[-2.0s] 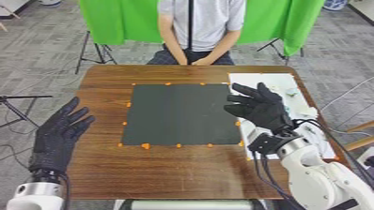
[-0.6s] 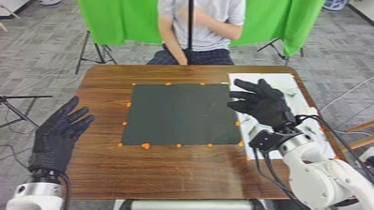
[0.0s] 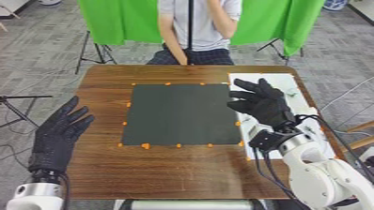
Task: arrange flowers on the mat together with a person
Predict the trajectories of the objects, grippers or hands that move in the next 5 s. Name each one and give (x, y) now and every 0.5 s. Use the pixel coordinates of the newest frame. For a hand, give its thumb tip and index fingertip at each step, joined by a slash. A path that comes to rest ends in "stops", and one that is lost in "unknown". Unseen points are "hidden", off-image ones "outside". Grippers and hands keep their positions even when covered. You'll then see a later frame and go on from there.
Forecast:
bright green leafy stem: (252, 120) (252, 120) (252, 120) (213, 121) (164, 123) (144, 134) (150, 130) stops
right black-gloved robot hand: (228, 104)/(235, 81) (228, 104)/(235, 81) (228, 105)/(235, 82) (228, 105)/(235, 82) (227, 105)/(234, 82) (227, 105)/(234, 82) (227, 105)/(234, 82) (235, 113)/(239, 89) (243, 122)/(244, 97) (251, 130)/(250, 104) (285, 118)/(295, 108)
human hand on the left: (188, 63)/(186, 67) (252, 65)/(259, 64) (252, 114)/(249, 118) (214, 122)/(209, 124) (165, 119)/(161, 118) (148, 128)/(144, 127) (151, 124)/(147, 123) (164, 103)/(160, 104) (176, 83)/(174, 85) (188, 62)/(188, 67) (188, 62)/(186, 67)
human hand on the right: outside (210, 65)/(214, 69) (215, 65)/(218, 69) (215, 65)/(219, 69) (215, 65)/(219, 69) (215, 65)/(219, 69) (215, 65)/(219, 69) (207, 64)/(209, 68) (199, 62)/(200, 67) (191, 61)/(191, 66) (192, 62)/(193, 66)

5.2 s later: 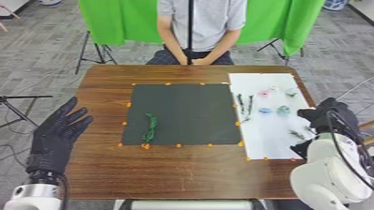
olive three-branched sprig: (304, 134) (304, 134) (305, 134) (307, 134) (313, 132) (296, 114) (230, 93) (206, 107) (182, 122) (176, 125) (175, 126)
left black-gloved robot hand: (92, 118)/(75, 99) (92, 117)/(75, 98) (92, 117)/(75, 97) (92, 117)/(75, 97) (92, 117)/(75, 97) (89, 116)/(72, 96) (88, 116)/(72, 94) (95, 111)/(80, 90) (102, 106)/(87, 85) (106, 105)/(92, 85) (106, 108)/(91, 87)
right black-gloved robot hand: (298, 113)/(313, 110) (303, 128)/(314, 123) (308, 139)/(315, 134) (309, 139)/(314, 135) (309, 136)/(313, 132) (302, 121)/(307, 117) (240, 97)/(246, 93) (213, 110)/(216, 105) (185, 122)/(187, 117) (177, 125)/(178, 119) (169, 122)/(172, 114)

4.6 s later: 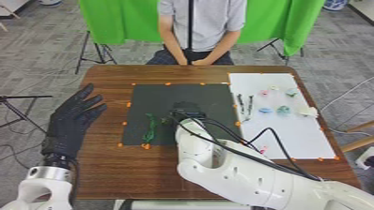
dark green forked sprig: (245, 107) (245, 107) (245, 107) hidden hidden (245, 107) (245, 107) (223, 115) (209, 125) stops
left black-gloved robot hand: (106, 106)/(92, 85) (106, 108)/(91, 88) (103, 111)/(88, 90) (85, 116)/(65, 92) (77, 120)/(58, 96) (75, 123)/(57, 100) (73, 121)/(51, 99) (73, 120)/(50, 98) (75, 120)/(52, 98) stops
right black-gloved robot hand: (176, 125)/(178, 120) (167, 122)/(171, 112) (160, 107)/(171, 89) (211, 85)/(205, 59) (241, 94)/(237, 69) (259, 107)/(262, 85) (258, 103)/(263, 80) (257, 100)/(263, 76) (259, 101)/(264, 77) (260, 102)/(266, 79) (268, 107)/(268, 85)
human hand on the left: (188, 62)/(186, 67) (188, 62)/(186, 67) (188, 62)/(186, 67) (188, 62)/(186, 67) (199, 58)/(196, 62) (222, 51)/(219, 56) (239, 86)/(236, 89) (221, 112)/(217, 112) (208, 121)/(203, 120) (220, 115)/(210, 117) (233, 48)/(230, 54)

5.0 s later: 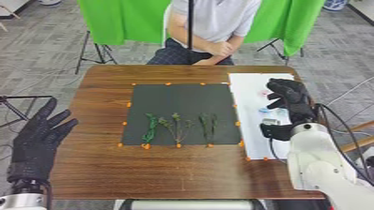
small light blue flower: (265, 110) hidden hidden hidden hidden hidden (161, 99) (145, 118) (138, 125) (138, 128) (138, 129)
left black-gloved robot hand: (77, 121)/(55, 99) (77, 120)/(55, 98) (78, 119)/(56, 97) (78, 118)/(56, 97) (78, 115)/(56, 93) (78, 112)/(55, 88) (77, 97)/(50, 72) (83, 89)/(57, 63) (87, 87)/(62, 60) (88, 88)/(64, 61) (81, 97)/(57, 72)
right black-gloved robot hand: (268, 107)/(268, 85) (265, 110)/(267, 93) (263, 112)/(267, 101) (261, 114)/(266, 110) (251, 110)/(256, 106) (236, 105)/(241, 102) (162, 102)/(164, 96) (146, 118)/(144, 113) (139, 125)/(136, 119) (140, 125)/(133, 117) (135, 114)/(135, 96)
human hand on the left: (233, 48)/(230, 54) (218, 52)/(216, 58) (204, 57)/(202, 62) (190, 62)/(188, 67) stops

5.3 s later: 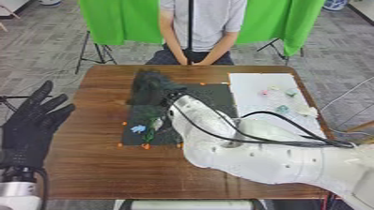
round pale teal flower: (283, 110) hidden hidden hidden hidden (287, 42) (180, 91) (172, 97) (173, 96) (153, 103) (151, 111)
left black-gloved robot hand: (74, 107)/(50, 82) (72, 112)/(48, 90) (69, 118)/(46, 97) (70, 121)/(46, 100) (71, 121)/(47, 100) (71, 121)/(48, 100) stops
right black-gloved robot hand: (129, 103)/(138, 76) (183, 100)/(189, 75) (236, 96)/(241, 74) (236, 106)/(240, 85) stops
human hand on the left: (189, 62)/(186, 67) (189, 62)/(186, 67) (189, 62)/(186, 67) (215, 51)/(212, 57) (279, 92)/(285, 90) (282, 54)/(289, 45) (183, 88)/(176, 88) (166, 99)/(158, 100) (172, 97)/(163, 98) (159, 101)/(147, 102) (177, 96)/(160, 91)

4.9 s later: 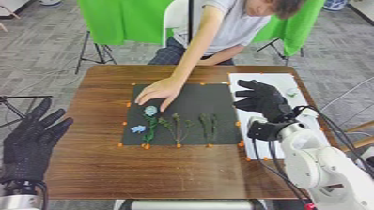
cream white flower: (307, 112) (307, 112) hidden hidden hidden hidden hidden hidden (284, 99) (233, 90) (180, 102)
left black-gloved robot hand: (72, 120)/(50, 99) (73, 120)/(50, 100) (72, 120)/(50, 99) (72, 118)/(49, 98) (71, 118)/(48, 98) (71, 118)/(48, 99) (71, 118)/(48, 99) (71, 118)/(48, 99) (72, 117)/(49, 96) (73, 116)/(51, 95) (75, 113)/(53, 91)
right black-gloved robot hand: (234, 104)/(238, 82) (234, 104)/(238, 83) (262, 103)/(258, 85) (276, 98)/(287, 84) (286, 106)/(296, 96) (295, 117)/(300, 111) (296, 116)/(301, 110) (297, 115)/(302, 110) (283, 101)/(287, 96) (233, 90)/(236, 85) (179, 102)/(181, 96)
human hand on the left: (162, 110)/(140, 104) (238, 40)/(241, 42) (189, 62)/(187, 67) stops

